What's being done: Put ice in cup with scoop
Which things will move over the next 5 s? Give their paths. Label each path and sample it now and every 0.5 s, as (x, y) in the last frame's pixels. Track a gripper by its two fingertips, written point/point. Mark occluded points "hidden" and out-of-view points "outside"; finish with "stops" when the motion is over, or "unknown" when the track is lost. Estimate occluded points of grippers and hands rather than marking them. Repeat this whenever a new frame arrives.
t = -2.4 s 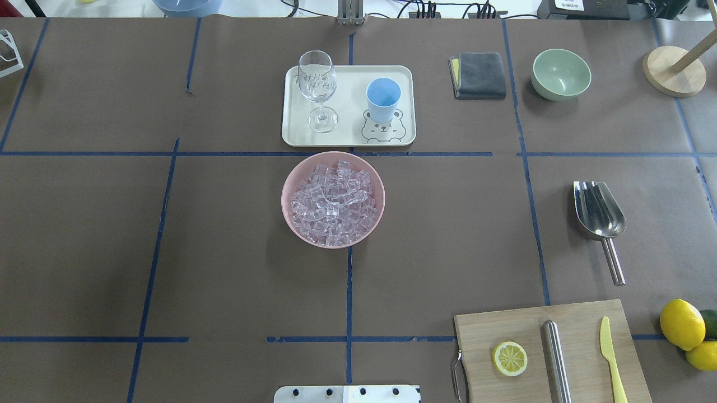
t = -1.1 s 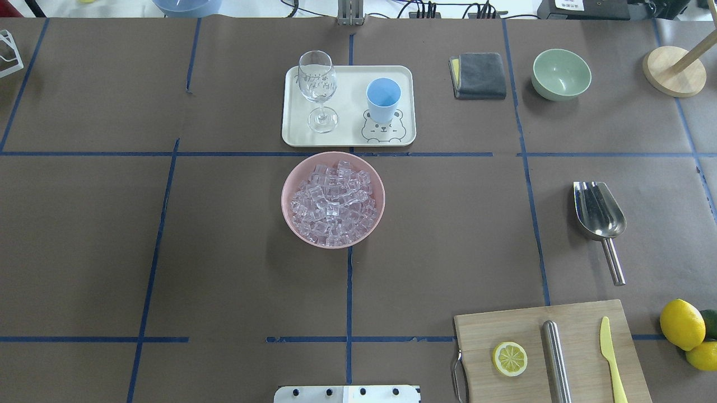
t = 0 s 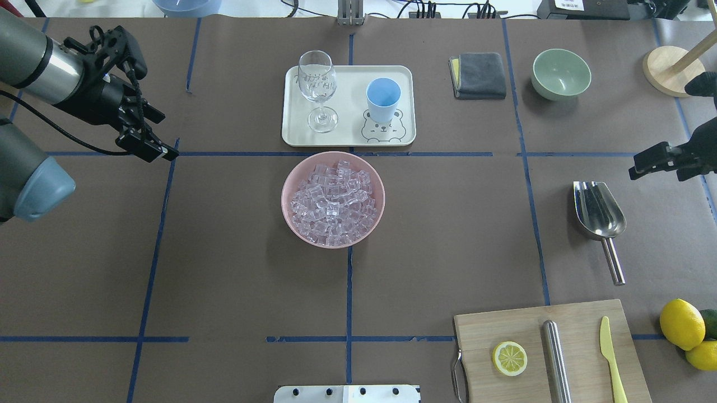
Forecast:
metal ice scoop: (600, 221) (600, 221) (600, 221) (600, 221) (600, 221) (600, 221) (602, 219) (598, 208) (595, 161) (579, 141) (556, 120)
robot's left gripper: (163, 122)/(174, 156) (183, 130)/(189, 168) (200, 148)/(204, 187) (204, 154)/(208, 192) (204, 155)/(208, 193) (203, 155)/(208, 193) (204, 154)/(208, 193) (205, 154)/(209, 193) (206, 153)/(210, 192) stops
robot's right gripper: (631, 176)/(676, 177) (623, 226)/(668, 231) (601, 251)/(646, 254) (592, 257)/(635, 260) (598, 262)/(622, 263) (600, 265)/(617, 265) (600, 267)/(615, 267) (595, 260)/(605, 260) (584, 217)/(595, 217) (571, 198)/(581, 197) (583, 177)/(593, 170)

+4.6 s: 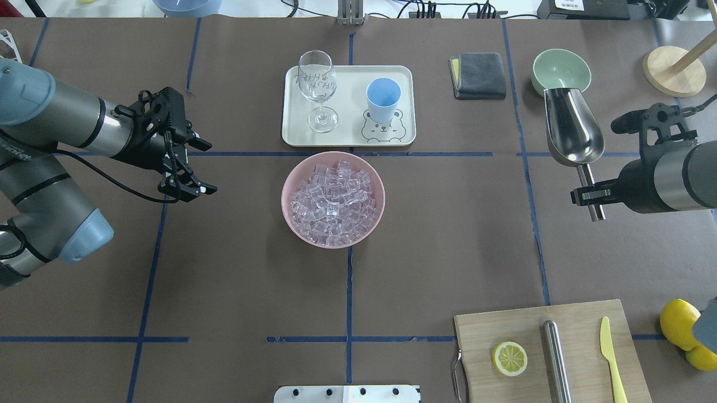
metal ice scoop: (576, 138) (551, 119) (528, 125) (505, 131) (481, 138) (460, 146) (444, 154) (419, 165) (397, 177) (389, 183) (380, 189)
robot's left gripper: (210, 151)/(214, 190) (212, 152)/(216, 191) (232, 175)/(231, 215) (266, 191)/(267, 230) (271, 192)/(273, 231) (277, 194)/(278, 233) (279, 201)/(278, 240) (281, 201)/(280, 240) stops
robot's right gripper: (573, 197)/(583, 195) (581, 171)/(590, 164) (569, 161)/(575, 151) (561, 159)/(566, 148) (540, 161)/(544, 149) (521, 165)/(523, 153) (504, 164)/(506, 152) (474, 165)/(475, 153) (453, 177)/(453, 165) (452, 181)/(451, 169) (439, 184)/(437, 172)

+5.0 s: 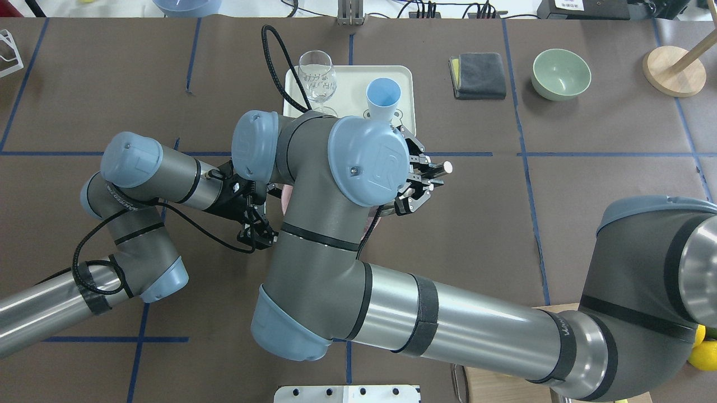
metal ice scoop: (380, 189) (372, 193) (367, 197) hidden hidden hidden hidden (357, 206) (356, 205) (355, 204) (353, 196)
robot's right gripper: (439, 184)/(437, 172) (429, 190)/(427, 179) (425, 193)/(423, 182) (427, 195)/(425, 185) (421, 196)/(419, 186) (423, 200)/(422, 189) (417, 204)/(416, 194) (413, 207)/(412, 197) (412, 209)/(411, 199) (411, 209)/(410, 199) (405, 210)/(405, 200)

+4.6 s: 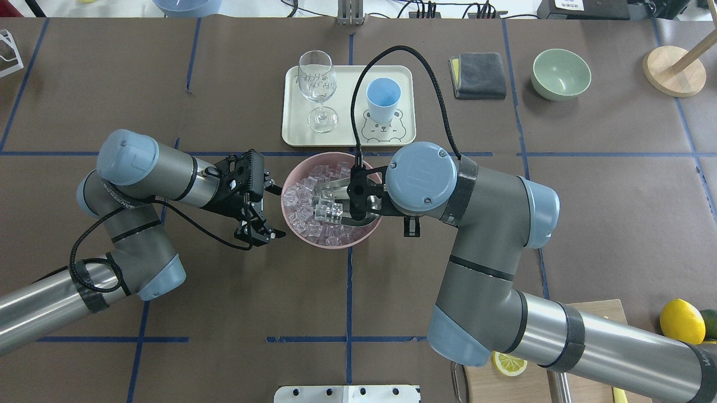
metal ice scoop: (355, 204) (353, 194) (351, 185) (372, 146) (388, 114) (406, 94) (427, 75) (451, 77) (446, 84) (435, 90) (426, 94)
small portion of clear ice cubes: (324, 207) (320, 197) (317, 187) (360, 153) (393, 124) (412, 105) (430, 86) (451, 86) (445, 91) (433, 95) (425, 98)
robot's left gripper: (283, 196)/(282, 235) (281, 194)/(281, 233) (280, 194)/(280, 233) (275, 187)/(276, 226) (254, 169)/(258, 207) (187, 133)/(196, 170) (113, 101)/(131, 133) (49, 84)/(77, 112) (8, 83)/(39, 109) stops
robot's right gripper: (409, 209)/(410, 199) (404, 210)/(405, 199) (406, 199)/(407, 188) (426, 171)/(427, 161) (441, 147)/(443, 136) (447, 131)/(451, 121) (460, 126)/(467, 118) (486, 133)/(494, 126) (474, 127)/(482, 121) (464, 132)/(472, 126) (449, 139)/(457, 134)

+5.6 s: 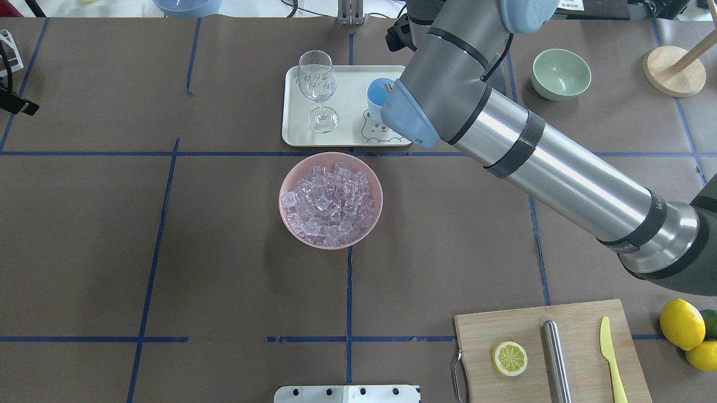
metal ice scoop: (420, 94) hidden hidden hidden hidden hidden (502, 77) (572, 89) (619, 126) (618, 176) (611, 202)
robot's right gripper: (444, 138)/(453, 133) (437, 134)/(447, 129) (440, 135)/(450, 130) (440, 137)/(450, 131) (433, 137)/(443, 132) (432, 139)/(442, 133) (496, 128)/(507, 122) (616, 122)/(629, 118) (638, 179)/(651, 176) (625, 228)/(637, 227) (610, 259)/(621, 258)

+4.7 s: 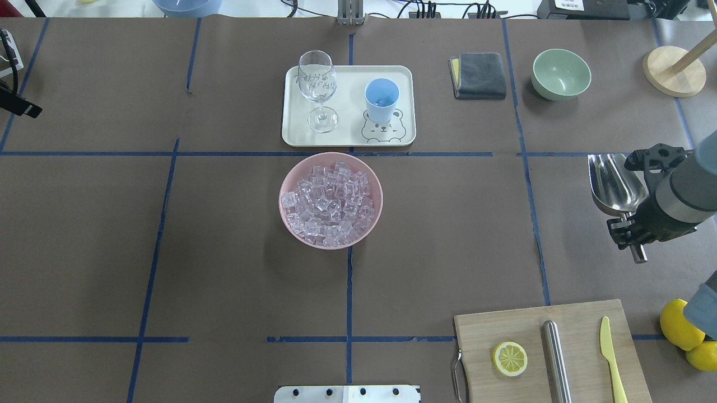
metal ice scoop: (618, 196) (605, 206) (592, 217) stops
robot's left gripper: (7, 89)/(39, 114) (6, 90)/(39, 114) (7, 90)/(39, 114) (9, 89)/(41, 113) (8, 90)/(40, 113) outside/(23, 115) outside outside outside outside outside
robot's right gripper: (620, 245)/(631, 244) (605, 265)/(616, 265) (595, 265)/(606, 265) (586, 265)/(608, 264) (586, 232)/(632, 232) (652, 170)/(702, 167) outside outside outside outside outside

